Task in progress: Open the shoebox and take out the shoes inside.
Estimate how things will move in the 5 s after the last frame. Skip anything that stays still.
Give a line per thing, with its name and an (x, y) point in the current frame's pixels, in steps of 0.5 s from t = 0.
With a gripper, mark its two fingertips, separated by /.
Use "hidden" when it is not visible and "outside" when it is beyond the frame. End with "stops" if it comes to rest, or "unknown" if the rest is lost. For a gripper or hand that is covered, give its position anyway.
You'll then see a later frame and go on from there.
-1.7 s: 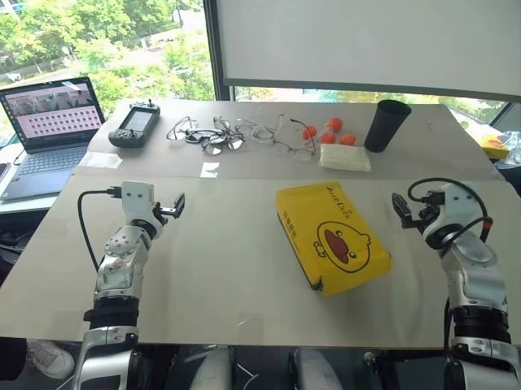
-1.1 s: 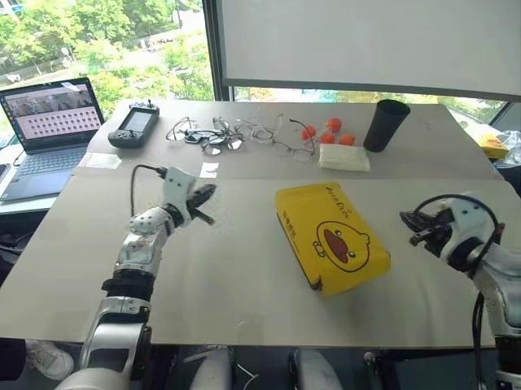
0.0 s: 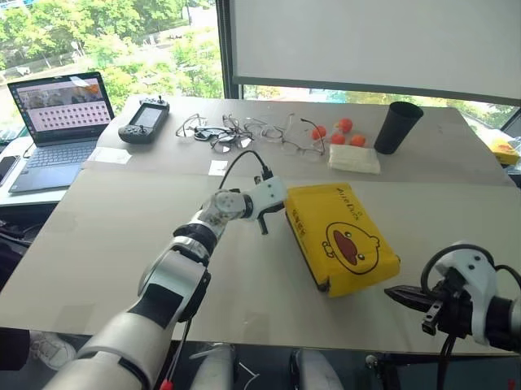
yellow shoebox: (336, 238) (322, 224) (308, 210) (303, 205) (310, 206) (314, 213) (298, 227) (282, 240) (275, 243) (270, 240) (266, 230)
left gripper: (290, 199)/(291, 202) (252, 204)/(253, 208) (214, 210)/(215, 213) (206, 191)/(207, 194) (252, 168)/(254, 171) (268, 186)/(269, 189) (238, 207)/(240, 210) (209, 228)/(211, 231) (186, 216)/(187, 235) (182, 211)/(184, 249) (178, 221)/(182, 260)
right gripper: (385, 289)/(384, 292) (349, 253)/(349, 256) (314, 217)/(313, 220) (341, 208)/(340, 210) (382, 215)/(381, 218) (363, 211)/(363, 214) (352, 222)/(351, 224) (340, 232)/(339, 234) (342, 236)/(341, 239) (325, 218)/(325, 222) (300, 177)/(299, 186)

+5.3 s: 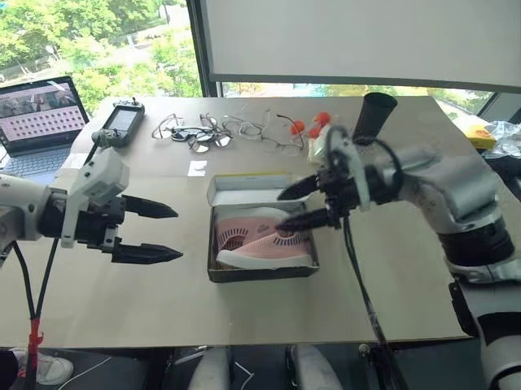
yellow shoebox: (262, 230) (262, 230) (259, 230) (251, 227) (248, 211) (238, 229) (248, 195) (238, 211) (218, 235) (227, 230) (236, 226)
pink shoe: (269, 253) (269, 253) (263, 253) (256, 238) (249, 217) (239, 229) (247, 173) (234, 212) (213, 245) (229, 223) (252, 172)
pink shoe: (259, 228) (259, 228) (254, 227) (252, 221) (252, 206) (243, 223) hidden hidden (223, 229) (231, 227) (235, 227)
left gripper: (178, 215)/(183, 254) (182, 223)/(187, 261) (182, 220)/(188, 258) (186, 223)/(192, 261) (190, 219)/(199, 260) (190, 216)/(200, 258) (198, 222)/(203, 261) (182, 126)/(199, 167) (173, 180)/(186, 213) (174, 198)/(185, 233) (182, 230)/(191, 267)
right gripper: (277, 198)/(274, 227) (278, 233)/(277, 264) (269, 242)/(268, 246) (262, 225)/(260, 228) (256, 205)/(256, 208) (244, 221)/(243, 224) (247, 157)/(247, 161) (234, 204)/(234, 207) (212, 236)/(210, 239) (228, 202)/(227, 205) (257, 145)/(256, 149)

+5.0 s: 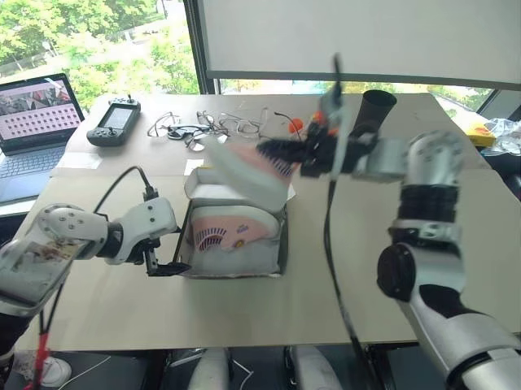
yellow shoebox: (236, 226) (242, 237) (232, 240) (231, 239) (233, 238) (234, 237) (230, 237) (232, 236) (241, 228) (250, 221) (260, 219)
pink shoe: (252, 172) (331, 145) (388, 187) (403, 204) (405, 206) (407, 207) (404, 211) (404, 211) (414, 216) (421, 219) (431, 225)
pink shoe: (235, 227) (245, 236) (236, 238) (235, 238) (237, 237) (239, 236) (238, 236) (240, 232) (243, 223) (267, 176) (315, 127)
left gripper: (182, 230)/(191, 267) (209, 184)/(221, 221) (218, 166)/(230, 203) (203, 174)/(216, 209) (187, 182)/(202, 215) (172, 190)/(187, 221) (173, 186)/(189, 217) (183, 179)/(199, 210) (199, 171)/(212, 202) (205, 167)/(218, 199) (199, 165)/(215, 194)
right gripper: (257, 145)/(256, 149) (341, 116)/(341, 120) (374, 172)/(372, 176) (347, 188)/(338, 204) (287, 207)/(290, 229) (227, 227)/(242, 254) (223, 228)/(236, 251) (228, 236)/(230, 241) (233, 225)/(234, 230) (260, 179)/(261, 184) (309, 123)/(310, 128)

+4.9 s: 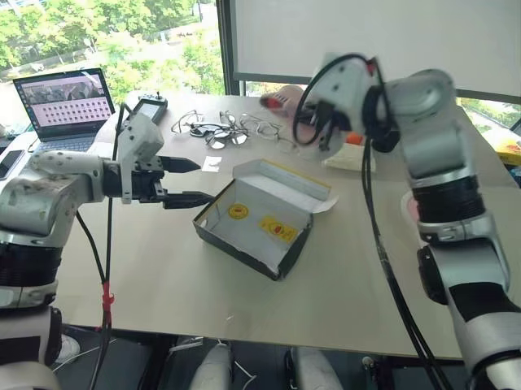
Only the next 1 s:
pink shoe: (304, 116) (357, 168) (367, 203)
left gripper: (201, 167)/(215, 198) (192, 155)/(213, 178) (188, 154)/(210, 174)
right gripper: (298, 113)/(300, 118) (353, 162)/(352, 167) (371, 187)/(367, 193)

